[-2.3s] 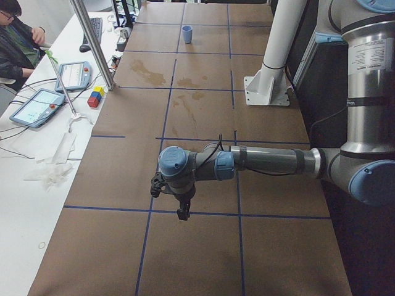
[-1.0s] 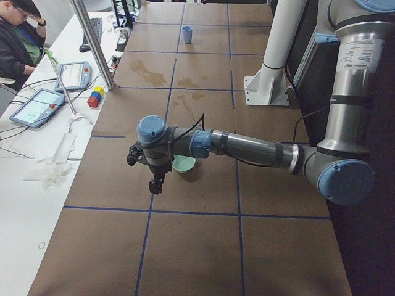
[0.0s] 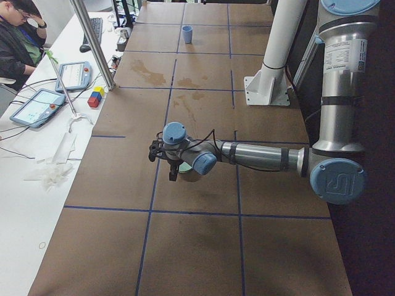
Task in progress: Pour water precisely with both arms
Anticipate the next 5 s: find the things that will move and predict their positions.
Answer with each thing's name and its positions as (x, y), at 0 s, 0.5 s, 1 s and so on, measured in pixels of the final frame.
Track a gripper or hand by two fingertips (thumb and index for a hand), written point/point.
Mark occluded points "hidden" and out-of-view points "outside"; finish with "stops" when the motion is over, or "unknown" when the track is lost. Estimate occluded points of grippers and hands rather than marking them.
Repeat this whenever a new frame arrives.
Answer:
light green bowl: (183, 163) (183, 163) (183, 163) (182, 151) (178, 122) (177, 93) (184, 85) (188, 84) (190, 86) stops
robot's left gripper: (178, 178)/(180, 161) (182, 179)/(184, 164) (184, 173)/(184, 171) (186, 163)/(186, 163) (178, 132)/(178, 131) (181, 99)/(180, 99) (188, 91)/(188, 90) (191, 93)/(191, 92) (191, 94)/(191, 93) (191, 94)/(190, 87) (189, 92)/(188, 80)

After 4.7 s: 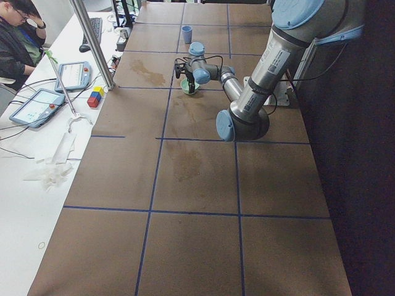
robot's left gripper: (190, 93)/(189, 83) (189, 94)/(188, 82) (187, 101)/(188, 89) stops
robot's right gripper: (204, 4)/outside (202, 3)/outside (197, 5)/(196, 1) (194, 14)/(193, 10) (196, 26)/(195, 21) (197, 36)/(196, 30) (196, 39)/(195, 32) (194, 41)/(193, 34) (192, 40)/(192, 33) (188, 39)/(188, 32) (186, 40)/(186, 32)

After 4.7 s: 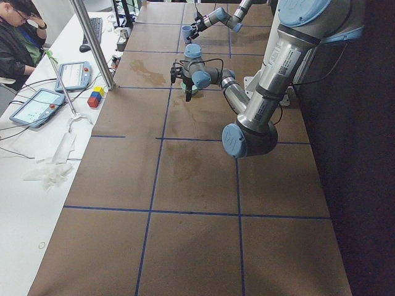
blue cup: (187, 35) (186, 34) (184, 32) (183, 30) (181, 27) (182, 37) (183, 48) (184, 55) (185, 57) (186, 59) (187, 60)
robot's right gripper: (187, 39)/(187, 32) (185, 41)/(185, 33) (184, 40)/(184, 34) (182, 36)/(181, 30) (179, 35)/(178, 28) (175, 45)/(174, 38) (180, 59)/(178, 49) (185, 65)/(183, 54) stops

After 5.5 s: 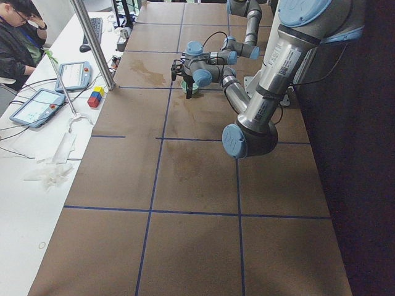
blue cup: (187, 60) (187, 60) (187, 60) (187, 59) (186, 57) (185, 54) (185, 50) (185, 45) (187, 39) (189, 32) (190, 33)
robot's right gripper: (184, 64)/(181, 55) (184, 63)/(181, 54) (184, 63)/(181, 55) (184, 63)/(181, 54) (183, 63)/(180, 53) (183, 65)/(181, 53) (183, 61)/(182, 52) (183, 52)/(184, 46) (186, 42)/(187, 36) (188, 39)/(188, 33) (189, 39)/(189, 34)

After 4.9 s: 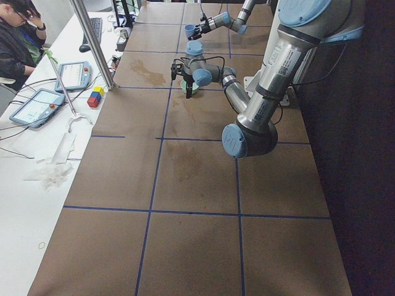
robot's right gripper: (189, 39)/(189, 33) (190, 39)/(189, 34) (190, 39)/(190, 33) (190, 39)/(190, 33) (192, 38)/(192, 32) (196, 39)/(195, 34) (202, 37)/(200, 32) (207, 29)/(205, 26) (207, 23)/(205, 20) (200, 10)/(198, 7) (196, 0)/outside

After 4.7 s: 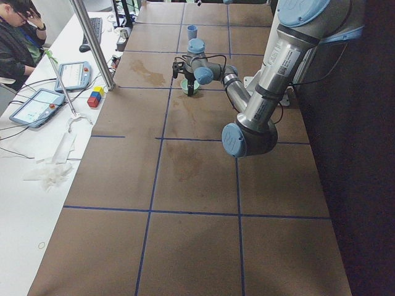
light green bowl: (190, 86) (190, 86) (190, 86) (190, 86) (190, 86) (190, 86) (190, 86) (188, 84) (183, 81) (177, 93) (170, 106)
hand on the right: (28, 18)/(27, 12) (29, 18)/(28, 13) (29, 18)/(29, 13) (31, 21)/(31, 15) (33, 27)/(35, 21) (36, 37)/(39, 35) (40, 47)/(43, 48) (41, 51)/(45, 52) stops
robot's left gripper: (190, 96)/(189, 84) (189, 97)/(189, 84) (189, 97)/(189, 85) (190, 96)/(189, 84) (191, 96)/(189, 84) (192, 96)/(189, 85) (191, 96)/(189, 90) (190, 94)/(190, 93) (186, 89)/(186, 89) (180, 90)/(180, 89) (171, 107)/(171, 107)
robot's right gripper: (198, 5)/(196, 2) (197, 1)/outside outside outside outside stops

